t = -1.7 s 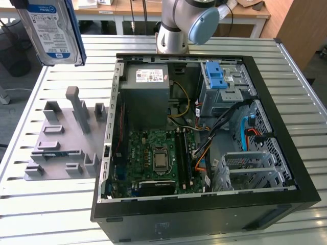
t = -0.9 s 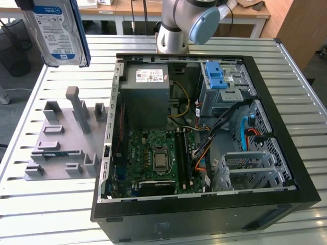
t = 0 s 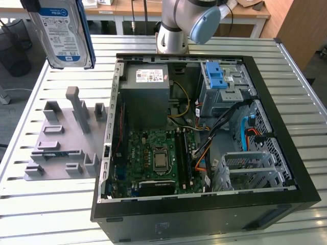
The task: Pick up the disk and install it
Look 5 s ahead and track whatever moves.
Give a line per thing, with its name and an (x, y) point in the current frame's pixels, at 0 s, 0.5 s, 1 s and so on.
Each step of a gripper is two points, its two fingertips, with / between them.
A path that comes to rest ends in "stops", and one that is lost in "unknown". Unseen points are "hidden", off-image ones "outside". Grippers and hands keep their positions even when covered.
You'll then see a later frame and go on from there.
hard drive in blue caddy: (61, 29) (64, 30) (67, 31) (70, 32) (74, 33) (78, 33) (82, 34) (83, 34) (85, 34) (86, 35) (89, 36)
black robot gripper: (34, 11)/(38, 4) (37, 12)/(42, 5) (40, 13)/(45, 6) (44, 14)/(48, 7) (48, 15)/(52, 7) (52, 16)/(56, 8) (56, 17)/(60, 9) (58, 17)/(62, 9) (60, 17)/(64, 9) (62, 18)/(66, 9) (65, 19)/(69, 11)

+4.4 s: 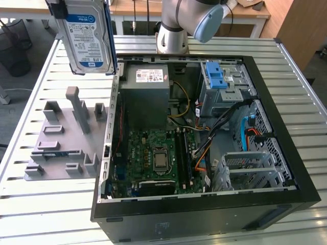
hard drive in blue caddy: (86, 35) (89, 36) (91, 37) (96, 38) (99, 39) (103, 40) (107, 41) (111, 42) (115, 43) (120, 44) (124, 45)
black robot gripper: (61, 17)/(65, 9) (64, 19)/(68, 10) (67, 20)/(71, 12) (71, 21)/(75, 13) (76, 23)/(79, 15) (80, 24)/(84, 16) (84, 25)/(88, 17) (89, 26)/(92, 17) (93, 27)/(96, 18) (98, 28)/(100, 20) (102, 29)/(105, 21)

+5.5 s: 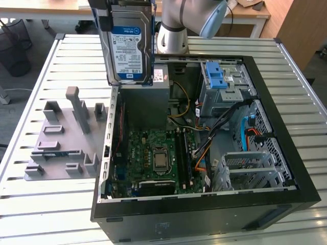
hard drive in blue caddy: (128, 45) (131, 46) (135, 47) (139, 48) (142, 49) (145, 49) (148, 50) (152, 50) (154, 51) (158, 52) (162, 52)
black robot gripper: (106, 30)/(109, 21) (110, 30)/(113, 22) (115, 31)/(117, 23) (119, 32)/(121, 24) (123, 33)/(125, 25) (126, 33)/(128, 25) (129, 34)/(131, 26) (133, 35)/(134, 26) (136, 35)/(137, 27) (140, 36)/(141, 28) (144, 37)/(145, 28)

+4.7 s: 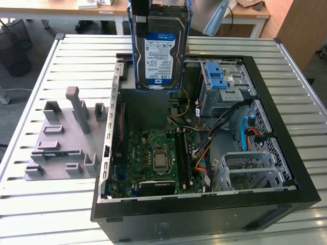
hard drive in blue caddy: (159, 52) (163, 53) (167, 54) (171, 55) (174, 57) (177, 58) (180, 60) (182, 62) (182, 62) (183, 63) (183, 65)
black robot gripper: (142, 36)/(143, 28) (146, 37)/(146, 29) (150, 38)/(151, 30) (154, 39)/(155, 31) (158, 41)/(158, 33) (161, 43)/(161, 35) (164, 45)/(164, 36) (168, 46)/(167, 38) (168, 46)/(167, 38) (168, 47)/(167, 39) (168, 49)/(167, 41)

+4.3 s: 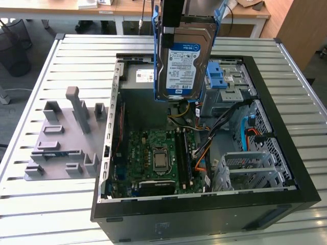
hard drive in blue caddy: (182, 62) (183, 64) (183, 66) (184, 68) (184, 70) (185, 73) (186, 76) (186, 79) (186, 81) (187, 83) (187, 86)
black robot gripper: (168, 46)/(167, 38) (168, 48)/(167, 40) (168, 50)/(168, 42) (168, 52)/(168, 44) (169, 54)/(168, 46) (169, 58)/(168, 49) (169, 61)/(169, 52) (169, 64)/(169, 55) (170, 67)/(169, 57) (170, 69)/(169, 60) (170, 72)/(170, 62)

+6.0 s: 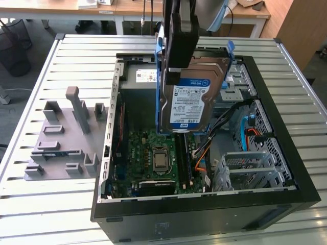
hard drive in blue caddy: (190, 96) (195, 98) (199, 100) (203, 104) (206, 108) (210, 112) (213, 115) (216, 117) (219, 120) (223, 122) (226, 122)
black robot gripper: (173, 83)/(172, 73) (178, 85)/(177, 75) (182, 87)/(181, 77) (186, 92)/(185, 81) (190, 96)/(189, 85) (194, 100)/(192, 89) (197, 103)/(195, 92) (200, 106)/(198, 95) (203, 110)/(201, 98) (208, 112)/(206, 100) (212, 113)/(209, 102)

